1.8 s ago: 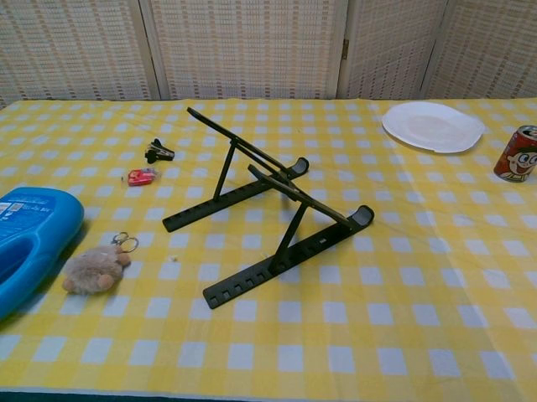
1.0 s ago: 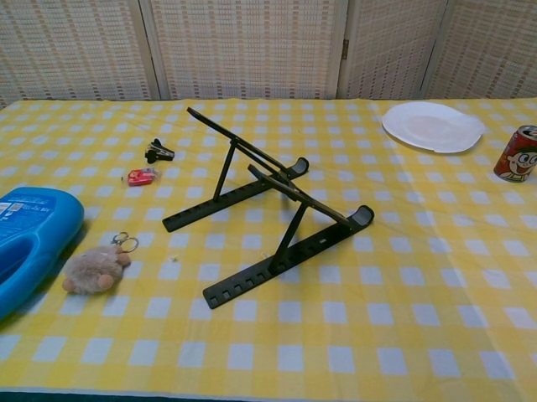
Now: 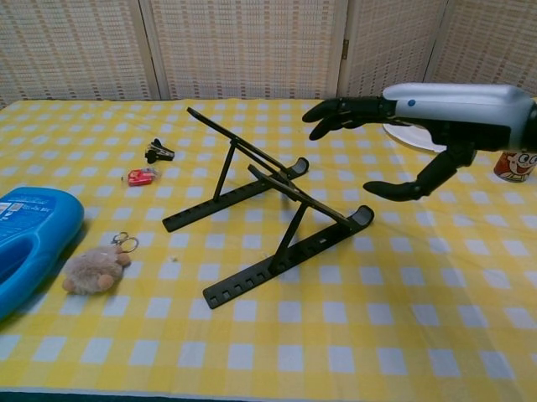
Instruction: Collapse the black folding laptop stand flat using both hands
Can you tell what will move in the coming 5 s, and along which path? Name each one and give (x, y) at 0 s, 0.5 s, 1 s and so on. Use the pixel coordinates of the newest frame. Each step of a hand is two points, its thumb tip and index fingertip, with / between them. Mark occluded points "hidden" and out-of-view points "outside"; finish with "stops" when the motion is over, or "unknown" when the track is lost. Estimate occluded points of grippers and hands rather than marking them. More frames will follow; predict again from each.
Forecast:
black folding laptop stand: (267, 207) (267, 207) (271, 211) (305, 230) (312, 235) (312, 236) (312, 236) (307, 240) (284, 262) (272, 276) (272, 276)
right robot hand: (364, 186)/(303, 119) (304, 199)/(250, 140) (307, 217)/(249, 162) (383, 215)/(317, 164) (414, 154)/(338, 117) (417, 106)/(344, 92) (375, 124)/(321, 122) (336, 156)/(293, 154) (301, 176)/(257, 176) (332, 180)/(280, 156) (410, 245)/(326, 162)

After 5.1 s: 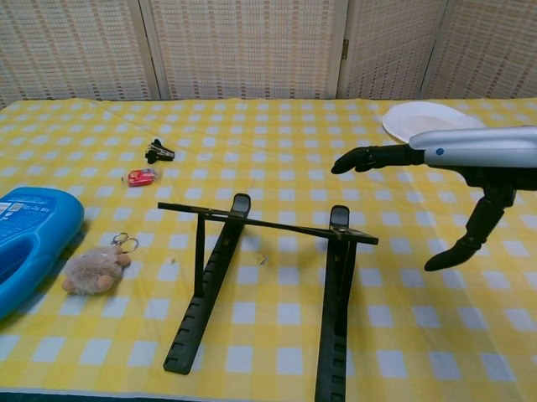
black folding laptop stand: (272, 276) (271, 274) (273, 237) (276, 218) (279, 211) (275, 210) (270, 213) (269, 214) (269, 214) (271, 211) (273, 209)
right robot hand: (425, 268)/(332, 171) (331, 260)/(269, 154) (326, 187)/(290, 95) (323, 141)/(302, 61) (337, 143)/(316, 76) (347, 159)/(324, 94) (359, 169)/(332, 95) (345, 178)/(331, 136) (338, 181)/(332, 151) (337, 178)/(335, 153) (337, 176)/(336, 152)

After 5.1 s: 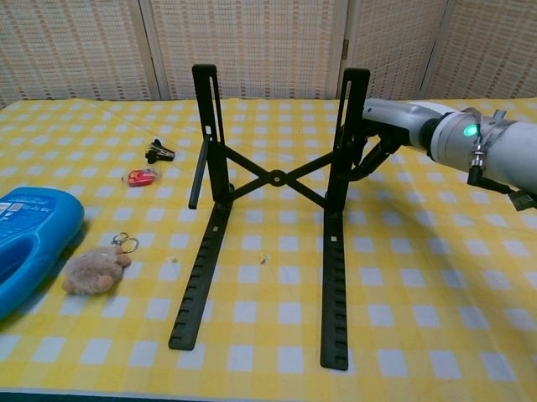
left robot hand: outside outside outside (40, 180)/(70, 85) (95, 157)/(121, 83) (152, 157)/(181, 90) (194, 172)/(219, 111) (210, 188)/(228, 134) (209, 205)/(225, 154) (183, 202)/(193, 155) (188, 184)/(193, 145)
right robot hand: (337, 176)/(336, 152) (352, 154)/(327, 107) (385, 101)/(355, 42) (423, 71)/(393, 5) (439, 71)/(409, 4) (449, 74)/(419, 7) (455, 78)/(426, 14) (459, 82)/(431, 19) (461, 86)/(433, 24) stops

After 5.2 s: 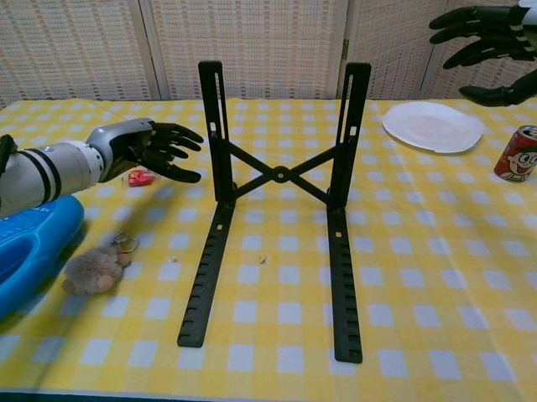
black folding laptop stand: (279, 204) (279, 204) (279, 204) (277, 205) (276, 206) (277, 206) (277, 208) (275, 237) (274, 266) stops
left robot hand: (200, 178)/(203, 141) (224, 178)/(219, 147) (224, 177)/(217, 153) (218, 176)/(213, 158) (212, 179)/(211, 155) (184, 175)/(189, 135) (131, 164)/(145, 113) (104, 160)/(121, 104) (122, 157)/(147, 94) (162, 182)/(196, 114) (194, 217)/(234, 144)
right robot hand: (459, 90)/(430, 26) (461, 93)/(431, 30) (461, 96)/(432, 33) (462, 97)/(432, 35) (453, 103)/(422, 41) (424, 110)/(392, 50) (394, 123)/(358, 64) (425, 152)/(368, 81) (459, 172)/(387, 89) (432, 205)/(369, 134) (394, 250)/(345, 202)

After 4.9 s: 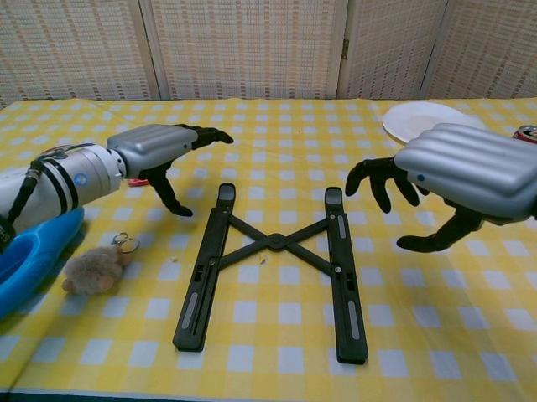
black folding laptop stand: (274, 268) (274, 268) (274, 268) (276, 269) (275, 271) (269, 273) (266, 277) stops
left robot hand: (192, 214)/(232, 142) (200, 228)/(238, 154) (204, 234)/(238, 160) (204, 238)/(238, 163) (208, 240)/(242, 166) (215, 243)/(249, 170) (227, 250)/(260, 175) (217, 242)/(250, 164) (195, 226)/(226, 146) (182, 221)/(211, 143) (176, 222)/(203, 145)
right robot hand: (398, 243)/(347, 193) (384, 273)/(337, 230) (378, 285)/(335, 246) (367, 289)/(325, 252) (350, 287)/(309, 255) (331, 285)/(290, 255) (311, 285)/(269, 255) (308, 293)/(245, 251) (315, 302)/(224, 249) (313, 300)/(220, 265) (304, 303)/(214, 272)

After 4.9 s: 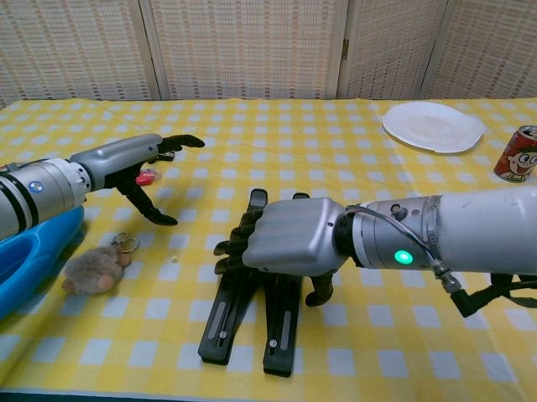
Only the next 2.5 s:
left robot hand: (177, 223)/(204, 145) (171, 221)/(198, 144) (169, 219)/(196, 142) (169, 216)/(195, 138) (111, 177)/(131, 92) outside
right robot hand: (306, 302)/(216, 271) (295, 304)/(206, 276) (285, 294)/(234, 278) (289, 288)/(213, 259) (361, 219)/(292, 151) outside

